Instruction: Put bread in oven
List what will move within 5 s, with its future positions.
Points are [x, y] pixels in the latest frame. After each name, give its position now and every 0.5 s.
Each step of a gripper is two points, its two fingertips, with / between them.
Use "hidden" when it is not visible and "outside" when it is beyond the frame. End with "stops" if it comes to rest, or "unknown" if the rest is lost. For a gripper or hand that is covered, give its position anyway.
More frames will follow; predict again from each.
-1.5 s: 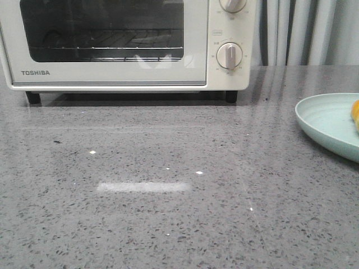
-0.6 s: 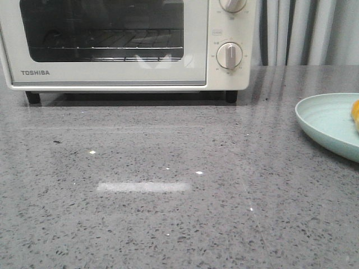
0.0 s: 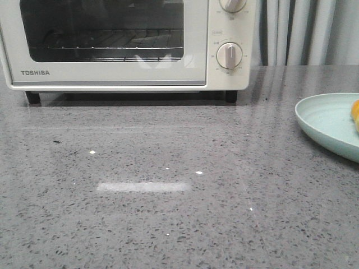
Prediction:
oven door with glass window: [105, 39] [105, 39] [105, 39] [105, 39] [105, 39] [105, 39] [105, 39] [105, 39] [105, 39] [105, 41] [104, 53]

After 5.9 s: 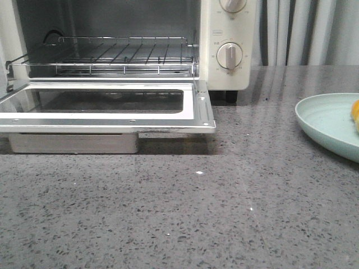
golden croissant bread: [357, 115] [357, 115] [357, 115] [357, 115] [357, 115] [357, 115] [357, 115] [357, 114] [350, 33] [305, 5] [224, 4]

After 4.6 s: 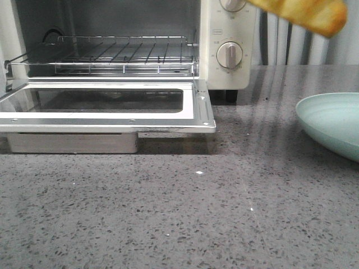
golden croissant bread: [294, 3] [206, 4] [167, 36] [141, 30] [139, 39] [137, 37] [139, 32] [150, 41] stops
right gripper: outside outside [166, 19]/[179, 15] [142, 13]/[155, 9] [140, 26]/[150, 20] [136, 25]/[147, 19] [139, 21]/[149, 15] [128, 30]/[150, 12] outside outside outside

